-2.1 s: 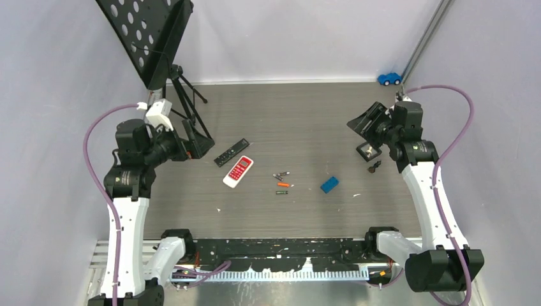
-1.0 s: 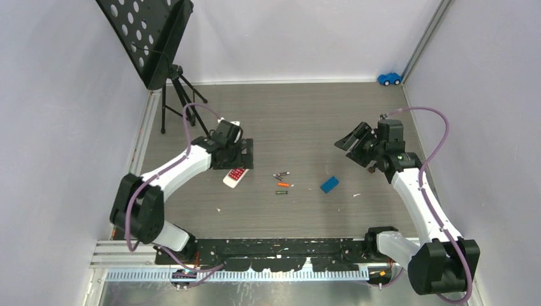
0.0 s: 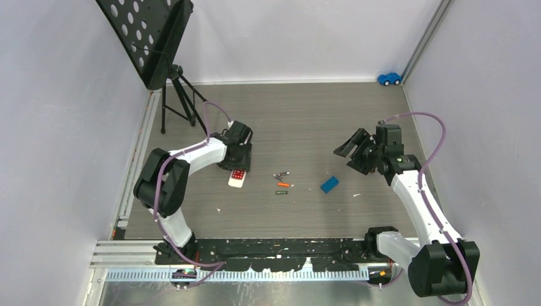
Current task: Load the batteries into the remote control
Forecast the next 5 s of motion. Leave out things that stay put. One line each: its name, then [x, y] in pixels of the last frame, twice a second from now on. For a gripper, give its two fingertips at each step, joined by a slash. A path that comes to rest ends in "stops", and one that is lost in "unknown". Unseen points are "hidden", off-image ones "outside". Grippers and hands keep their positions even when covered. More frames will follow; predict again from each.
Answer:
white remote control with red face: [239, 170] [262, 153] [279, 140] [280, 135] [270, 134] [262, 135] [256, 132] [259, 127] stops
robot's left gripper: [235, 170]/[247, 170] [258, 155]/[268, 152] [277, 141]/[283, 136] [280, 136]/[284, 130] [270, 136]/[280, 130] [266, 145]/[268, 144] [251, 131]/[253, 130] [253, 120]/[254, 118] [253, 119]/[253, 117] [255, 123]/[256, 120] [249, 120]/[250, 118]
robot's right gripper: [335, 152]/[348, 163] [296, 157]/[309, 163] [278, 150]/[286, 155] [273, 148]/[277, 150] [270, 154]/[280, 148] [272, 165]/[283, 156] [280, 145]/[297, 143] [270, 124]/[271, 131] [270, 127]/[270, 129] [274, 131]/[275, 133] [274, 130]/[276, 138]

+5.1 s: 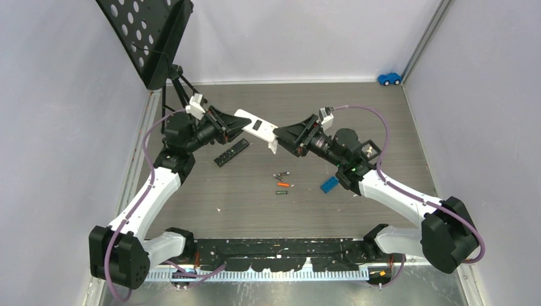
white remote control with red face: [256, 126] [255, 130] [256, 140] [259, 143] [256, 138] [254, 133] [253, 142] [250, 145] [239, 139] [231, 144] [227, 147]
white battery cover: [273, 146] [256, 187] [249, 199] stops
robot's left gripper: [250, 122]/[250, 120] [248, 126]/[249, 124] [251, 137]/[252, 135] [254, 137]/[255, 136] [253, 128]/[253, 127] [254, 139]/[254, 138] [254, 146]/[254, 146] [253, 146]/[253, 147] [241, 139]/[243, 139] [235, 146]/[238, 145] [230, 147]/[233, 147]
robot's right gripper: [274, 131]/[276, 138] [274, 136]/[277, 142] [277, 144]/[286, 149] [269, 150]/[273, 151] [265, 148]/[265, 148] [264, 148]/[264, 148] [263, 157]/[264, 157] [260, 155]/[267, 154] [279, 150]/[287, 154] [277, 183]/[289, 188] [281, 186]/[291, 191]

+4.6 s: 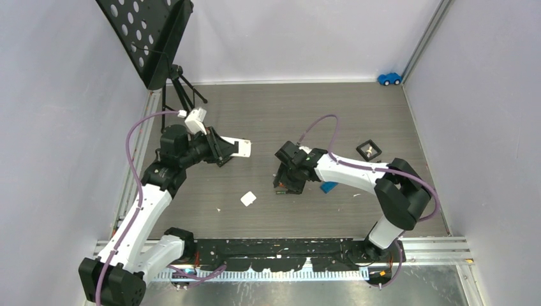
white remote control with red face: [229, 146] [226, 147] [224, 148] [224, 149] [224, 149] [234, 148] [247, 140] [250, 135] [250, 132] [248, 129] [248, 125]
dark green battery: [281, 193] [281, 193] [280, 195] [282, 195] [283, 195] hidden [279, 134] hidden hidden hidden [265, 120]
robot's left gripper: [234, 147]/[236, 147] [229, 147]/[232, 147] [229, 149]/[232, 148] [229, 149]/[232, 149] [229, 149]/[232, 149] [237, 149]/[240, 149] [252, 142]/[253, 141] [254, 134]/[255, 133] [255, 132]/[255, 130] [254, 130]/[254, 128] [253, 124]/[252, 123]
robot's right gripper: [276, 185]/[289, 191] [282, 187]/[291, 192] [282, 189]/[288, 192] [285, 190]/[289, 191] [283, 194]/[287, 195] [286, 180]/[286, 180] [284, 134]/[285, 134] [272, 128]/[272, 128] [265, 128]/[269, 128] [261, 124]/[272, 124] [263, 118]/[282, 122]

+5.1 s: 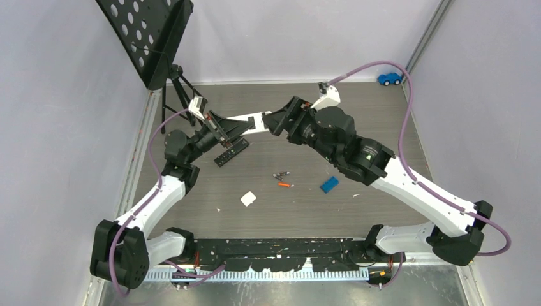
white remote control with red face: [248, 124] [245, 121] [246, 121] [249, 121] [250, 119] [250, 118] [251, 124] [251, 137] [248, 154] stops
dark green battery: [265, 120] hidden [264, 119] [264, 119] [264, 117] [264, 116] [265, 122] [264, 135] [261, 156] stops
robot's left gripper: [252, 124]/[252, 122] [250, 120]/[250, 118] [250, 119]/[249, 118] [251, 122]/[250, 121] [251, 119]/[250, 118] [251, 118]/[249, 115] [250, 120]/[249, 117] [250, 139]/[250, 138] [248, 155]/[249, 154] stops
robot's right gripper: [264, 118]/[283, 123] [256, 114]/[267, 130] [256, 105]/[264, 122] [258, 105]/[263, 118] [259, 106]/[262, 115] [258, 105]/[260, 108] [258, 105]/[267, 116] [279, 127]/[291, 132] [270, 164]/[283, 164] [266, 158]/[271, 158] [265, 155]/[269, 155]

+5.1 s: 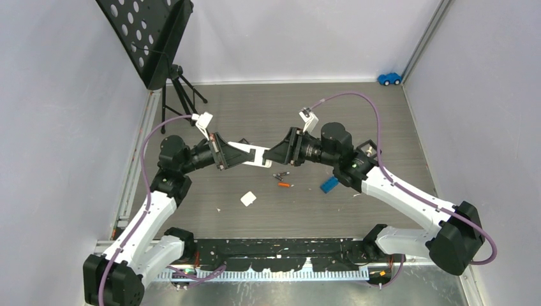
white remote control with red face: [250, 155] [240, 161] [241, 164] [244, 166] [240, 166] [235, 166] [233, 165] [239, 163] [244, 160] [248, 158] [249, 157]
dark green battery: [264, 158] [254, 163] [255, 167] [256, 169] [253, 168] [249, 168] [247, 167] [252, 164] [258, 162] [261, 160] [263, 159]
orange battery: [285, 184] [285, 184] [285, 184] [285, 184] [285, 183] [284, 182] [283, 181] [282, 174] [281, 167] [273, 162] [268, 164]
robot's left gripper: [252, 155]/[252, 155] [243, 160]/[245, 159] [240, 165]/[243, 165] [244, 166]/[246, 166] [242, 167]/[244, 167] [237, 167]/[239, 167] [234, 165]/[236, 166] [235, 166]/[237, 166] [245, 161]/[247, 160] [250, 160]/[251, 158] [250, 158]/[251, 157]
robot's right gripper: [264, 155]/[270, 155] [278, 155]/[288, 156] [286, 185]/[301, 178] [287, 190]/[297, 183] [291, 183]/[298, 179] [284, 181]/[296, 178] [278, 182]/[291, 183] [287, 182]/[287, 182] [288, 169]/[288, 169] [271, 158]/[271, 158] [266, 159]/[269, 159]

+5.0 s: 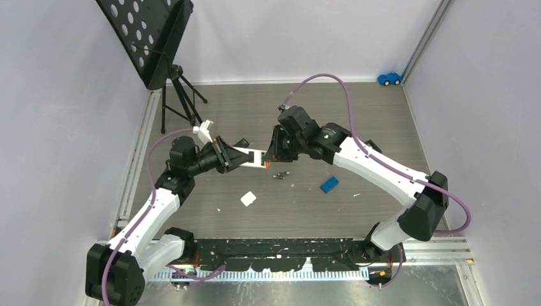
white remote control with red face: [249, 157] [246, 157] [239, 161] [232, 164] [227, 166] [225, 167] [240, 166] [249, 166] stops
dark green battery: [263, 159] [260, 158] [252, 162] [245, 166] [240, 168] [238, 169] [253, 168] [262, 168] stops
orange battery: [268, 162] [270, 179] [269, 194] [268, 196] [268, 196] [268, 196] [270, 181] [270, 173] stops
robot's left gripper: [250, 158]/[251, 157] [251, 157]/[252, 155] [241, 162]/[243, 160] [231, 168]/[234, 166] [227, 167]/[230, 166] [228, 169]/[231, 167] [245, 166]/[247, 165] [251, 165]/[252, 164] stops
robot's right gripper: [266, 159]/[268, 159] [265, 159]/[270, 160] [271, 169]/[285, 170] [268, 187]/[278, 188] [262, 195]/[273, 199] [268, 197]/[268, 198] [273, 178]/[273, 178] [266, 168]/[267, 169] [268, 175]/[270, 175] [267, 174]/[270, 174] [267, 170]/[271, 171]

